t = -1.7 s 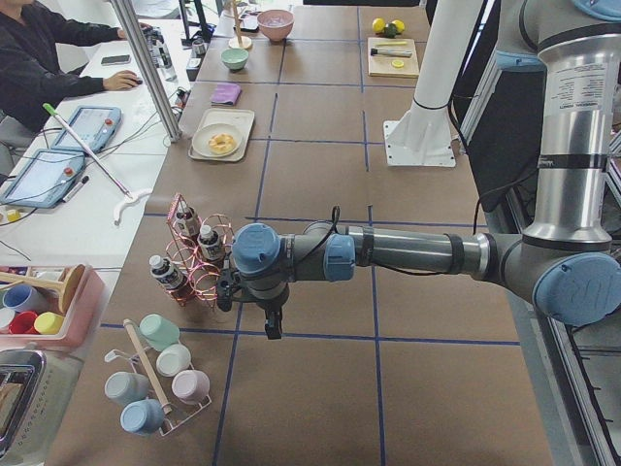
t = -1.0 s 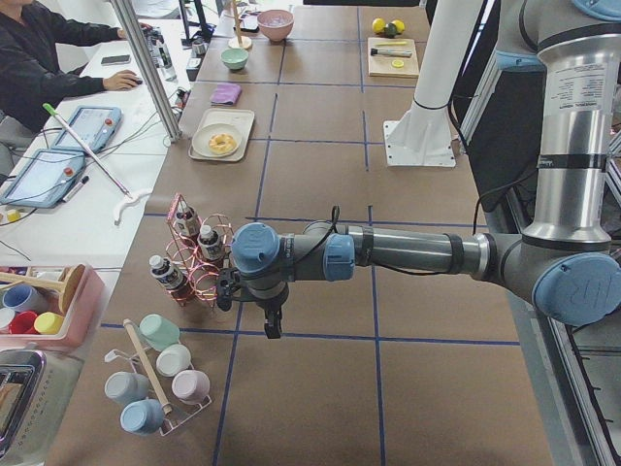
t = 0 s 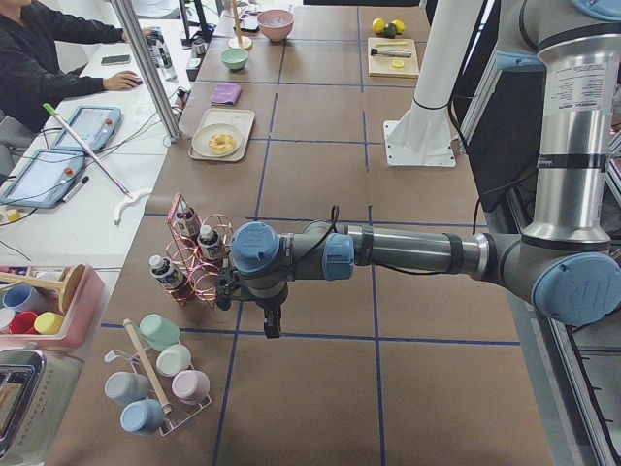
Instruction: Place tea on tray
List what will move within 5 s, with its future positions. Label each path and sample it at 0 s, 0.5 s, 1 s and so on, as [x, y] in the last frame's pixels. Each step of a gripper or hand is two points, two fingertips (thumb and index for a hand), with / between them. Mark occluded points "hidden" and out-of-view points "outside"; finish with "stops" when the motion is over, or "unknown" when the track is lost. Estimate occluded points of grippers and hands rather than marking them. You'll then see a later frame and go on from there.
robot's left gripper: [277, 330]/[277, 294] [263, 313]/[267, 278] [255, 269]/[261, 237] [249, 245]/[256, 215] [241, 238]/[247, 210] [218, 239]/[226, 214] [205, 238]/[214, 213] [203, 238]/[212, 213] [203, 241]/[212, 217] [204, 247]/[212, 223] [204, 248]/[212, 226]

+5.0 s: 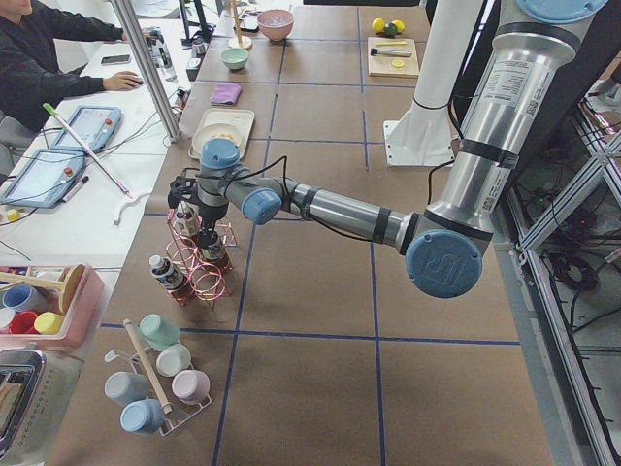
tea bottle with white cap: [214, 249] [214, 249] [214, 248] [213, 248] [212, 247] [212, 246] [208, 239] [204, 233] [201, 227] [224, 201] [250, 173]
human hand on the right: [127, 37]/[134, 34] [127, 37]/[134, 34] [126, 37]/[133, 34] [98, 28]/[102, 24] [71, 20]/[70, 13] [43, 11]/[39, 3] [48, 9]/[45, 1] stops
robot's left gripper: [204, 248]/[212, 226] [203, 245]/[210, 224] [203, 244]/[209, 227] [204, 242]/[208, 229] [204, 241]/[208, 229] [202, 237]/[205, 228] [198, 223]/[201, 214] [194, 218]/[197, 209] [191, 210]/[194, 201] [210, 184]/[212, 175] [241, 156]/[242, 147]

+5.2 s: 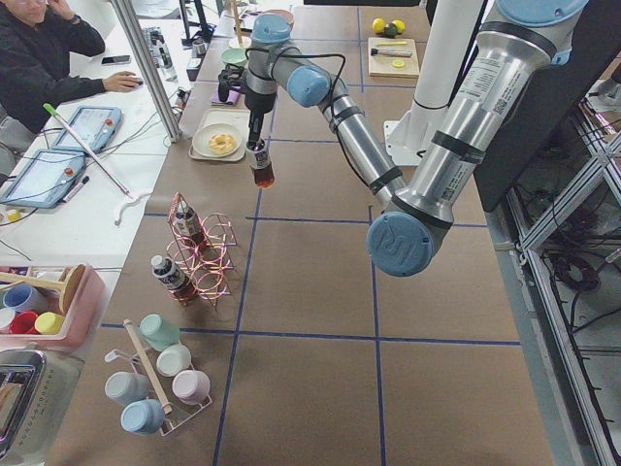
tea bottle with white cap: [260, 163] [276, 141] [289, 125] [295, 123] [301, 120] [302, 122] [302, 122] [302, 122] [302, 122] hidden hidden
human hand on the left: [132, 75]/[143, 80] [132, 75]/[143, 80] [132, 75]/[143, 80] [132, 75]/[143, 80] [131, 75]/[142, 80] [123, 72]/[134, 80] [91, 54]/[99, 66] [105, 63]/[114, 74] [118, 76]/[128, 85] [121, 75]/[131, 84] [125, 73]/[135, 81]
robot's left gripper: [251, 146]/[252, 138] [275, 123]/[276, 116] [285, 103]/[285, 97] [295, 100]/[295, 94] [297, 103]/[297, 98] [295, 107]/[296, 96] [296, 103]/[297, 88] [299, 103]/[300, 86] [298, 128]/[302, 111] [303, 151]/[310, 135] [302, 181]/[311, 164]
robot's right gripper: [311, 1]/outside outside outside outside outside outside outside outside outside [291, 17]/[295, 13] [297, 39]/[301, 33]

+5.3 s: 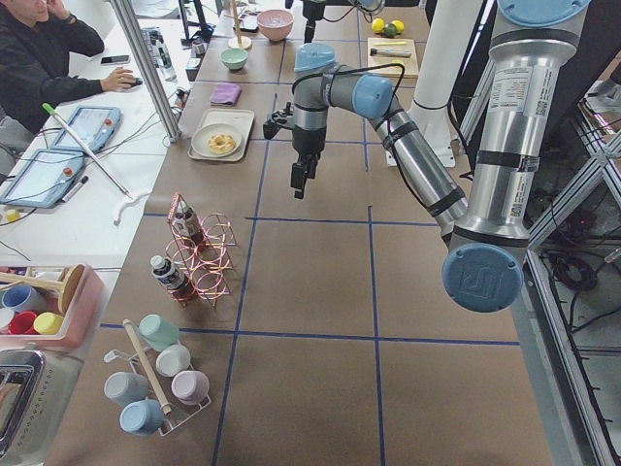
tea bottle with white cap: hidden hidden hidden hidden hidden hidden hidden hidden hidden [258, 97] [228, 93]
human hand on the left: [128, 71]/[138, 79] [130, 73]/[141, 79] [131, 74]/[142, 80] [131, 74]/[142, 80] [131, 74]/[142, 80] [90, 86]/[98, 92] [42, 101]/[48, 108] [29, 114]/[35, 121] [16, 125]/[22, 132] [9, 124]/[13, 132] [9, 124]/[13, 132]
human hand on the right: [51, 10]/[48, 1] [51, 10]/[47, 1] [50, 10]/[46, 1] [50, 10]/[45, 1] [58, 45]/[53, 49] outside outside outside outside outside outside
robot's left gripper: [300, 197]/[311, 179] [304, 212]/[316, 192] [305, 212]/[316, 192] [305, 213]/[316, 193] [305, 213]/[316, 193] stops
robot's right gripper: [306, 57]/[308, 48] [308, 85]/[310, 74] [299, 103]/[300, 89] [296, 103]/[296, 88] [296, 105]/[295, 91] [298, 105]/[298, 97] [300, 105]/[300, 99] [301, 103]/[301, 98] [295, 93]/[295, 89] [258, 77]/[259, 73] [221, 75]/[222, 70]

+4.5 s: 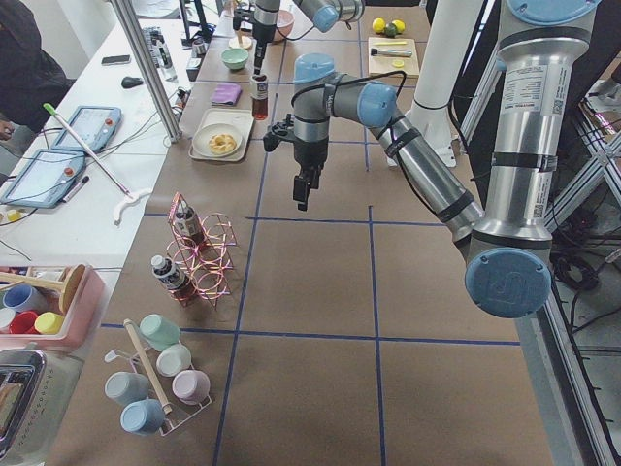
tea bottle with white cap: [259, 97] [229, 93] [224, 94] [223, 96] [224, 98] stops
human hand on the left: [9, 124]/[13, 132] [9, 124]/[13, 132] [8, 125]/[12, 132] [9, 125]/[14, 132] [20, 123]/[25, 130] [32, 121]/[36, 129] [39, 119]/[43, 128] outside outside outside outside
robot's left gripper: [303, 210]/[314, 190] [302, 209]/[314, 189] [302, 208]/[314, 188] [302, 207]/[314, 187] [302, 207]/[314, 187] [302, 207]/[314, 187] [302, 207]/[314, 187] [302, 208]/[314, 188] [302, 208]/[313, 188] [302, 210]/[313, 190] [298, 228]/[306, 203]
robot's right gripper: [259, 78]/[260, 73] [221, 75]/[223, 70] [213, 73]/[215, 69] [214, 78]/[216, 73] [217, 83]/[218, 79] [217, 84]/[218, 80] [215, 86]/[219, 75] [216, 82]/[220, 70] [250, 59]/[252, 49] [280, 39]/[278, 29] [294, 19]/[290, 11]

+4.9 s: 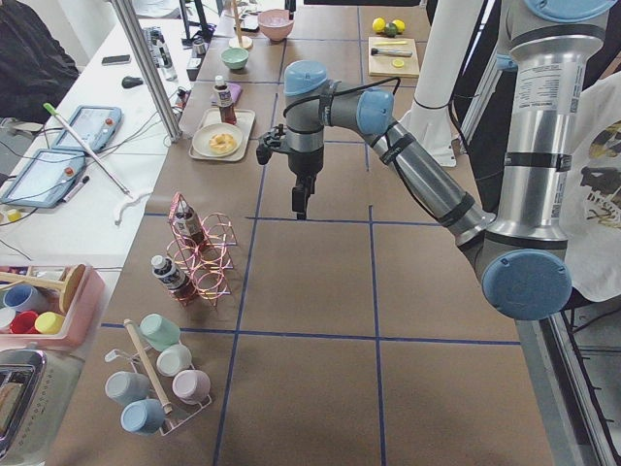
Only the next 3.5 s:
robot's left gripper: [301, 221]/[309, 197] [285, 284]/[290, 251] [289, 339]/[293, 302] stops
robot's right gripper: [292, 23]/[288, 14] [303, 5]/outside [310, 3]/outside [317, 1]/outside outside outside stops

